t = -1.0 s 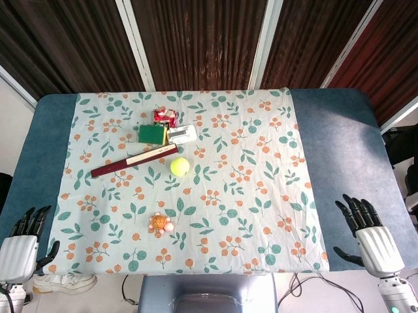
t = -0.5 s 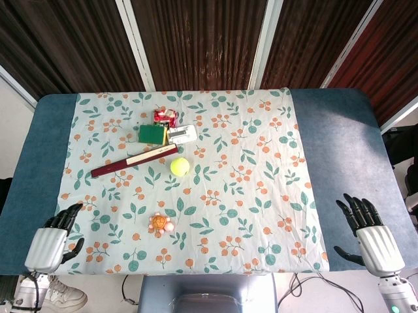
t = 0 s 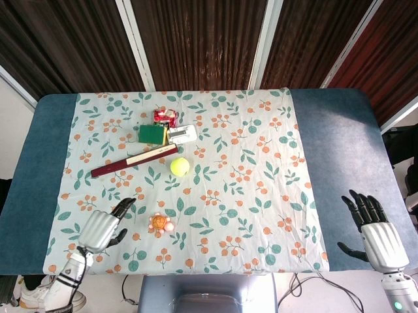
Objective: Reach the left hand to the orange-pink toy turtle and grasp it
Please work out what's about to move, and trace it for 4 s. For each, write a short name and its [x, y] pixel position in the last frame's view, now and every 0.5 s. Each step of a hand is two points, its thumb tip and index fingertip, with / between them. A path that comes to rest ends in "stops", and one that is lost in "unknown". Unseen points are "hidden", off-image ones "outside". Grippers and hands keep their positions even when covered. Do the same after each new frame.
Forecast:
left robot hand: [125, 230]/[135, 199] [156, 231]/[169, 206] [156, 231]/[165, 214] [156, 227]/[163, 214] [158, 225]/[164, 212] [158, 229]/[165, 213] [155, 228]/[160, 215] [156, 228]/[161, 215] [150, 230]/[163, 204]
right robot hand: [338, 243]/[342, 197] [346, 243]/[353, 195] [346, 243]/[355, 195] [346, 243]/[355, 195] [346, 243]/[353, 195] stops

